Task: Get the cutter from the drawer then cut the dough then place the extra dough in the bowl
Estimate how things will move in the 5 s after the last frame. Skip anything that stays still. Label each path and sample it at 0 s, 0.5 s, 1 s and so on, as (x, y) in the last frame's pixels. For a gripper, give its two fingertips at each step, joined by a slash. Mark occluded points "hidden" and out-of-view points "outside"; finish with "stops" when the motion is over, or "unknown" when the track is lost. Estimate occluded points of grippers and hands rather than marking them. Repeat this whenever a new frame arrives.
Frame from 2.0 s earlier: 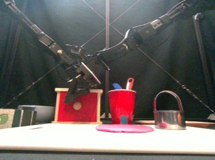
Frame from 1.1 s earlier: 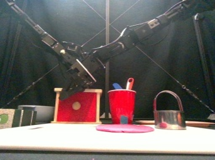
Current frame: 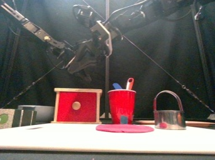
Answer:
metal round cutter with handle: (170, 114) (170, 114) (170, 114) (170, 114) (170, 114) (170, 114) (165, 111) (145, 100) (126, 102) (124, 105) (123, 106)
left gripper: (91, 80)/(90, 81) (91, 65)/(90, 67) (87, 56)/(86, 59) (88, 57)/(87, 60) (88, 61)/(87, 64) (87, 63)/(86, 66) (86, 65)/(85, 68) (84, 69)/(82, 71) (79, 74)/(78, 77) (78, 76)/(76, 79) (77, 77)/(76, 80)
right gripper: (68, 71)/(70, 73) (101, 67)/(103, 69) (132, 69)/(134, 71) (159, 72)/(155, 80) (169, 80)/(161, 90) (168, 91)/(163, 97) (162, 97)/(160, 100) (143, 87)/(142, 88) (123, 87)/(124, 88) (121, 90)/(122, 91) (120, 91)/(121, 92)

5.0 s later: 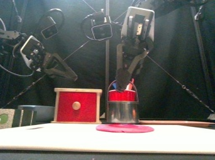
left gripper: (77, 77)/(76, 80) (77, 77)/(76, 80) (77, 77)/(76, 80) (81, 67)/(80, 70) (90, 56)/(89, 61) (102, 50)/(100, 58) (107, 53)/(106, 65) (109, 67)/(107, 80) (114, 84)/(110, 94) (117, 91)/(113, 99) (118, 93)/(114, 100)
right gripper: (120, 91)/(121, 92) (120, 95)/(121, 96) (121, 95)/(122, 101) (118, 74)/(117, 85) (135, 48)/(127, 64) (145, 55)/(136, 69) (137, 60)/(129, 74) (130, 78)/(124, 91) (137, 84)/(131, 97) (133, 92)/(130, 101) (131, 93)/(130, 100)

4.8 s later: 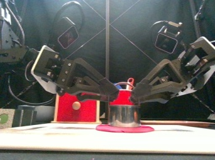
left gripper: (119, 92)/(114, 100) (117, 95)/(115, 101) (117, 98)/(115, 102) (117, 99)/(115, 103) (115, 100)/(113, 104) (115, 101)/(113, 105) (115, 102)/(113, 106) (115, 103)/(113, 107) stops
right gripper: (132, 93)/(129, 101) (131, 95)/(130, 100) (131, 95)/(131, 100) (130, 96)/(130, 101) (128, 97)/(129, 102) (127, 99)/(128, 104) (128, 103)/(130, 107) stops

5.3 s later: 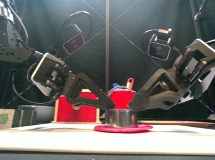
metal round cutter with handle: (121, 112) (120, 112) (120, 112) (121, 111) (124, 107) (126, 108) (125, 110) stops
flat pink dough: (123, 129) (122, 129) (122, 129) (123, 128) (123, 124) (125, 126) (127, 129) stops
left gripper: (115, 105)/(113, 108) (114, 105)/(112, 108) (114, 105)/(112, 108) (114, 104)/(112, 107) (111, 101)/(109, 105) (111, 100)/(109, 105) (109, 97)/(106, 104) (102, 104)/(100, 107) (103, 109)/(101, 112) (105, 114)/(103, 118) (105, 118)/(102, 122)
right gripper: (128, 104)/(129, 108) (126, 105)/(127, 108) (125, 105)/(127, 108) (127, 104)/(129, 108) (128, 98)/(132, 107) (126, 87)/(124, 102) (121, 74)/(117, 90) (127, 66)/(124, 85) (129, 78)/(127, 94) (127, 85)/(127, 99) (123, 93)/(123, 105)

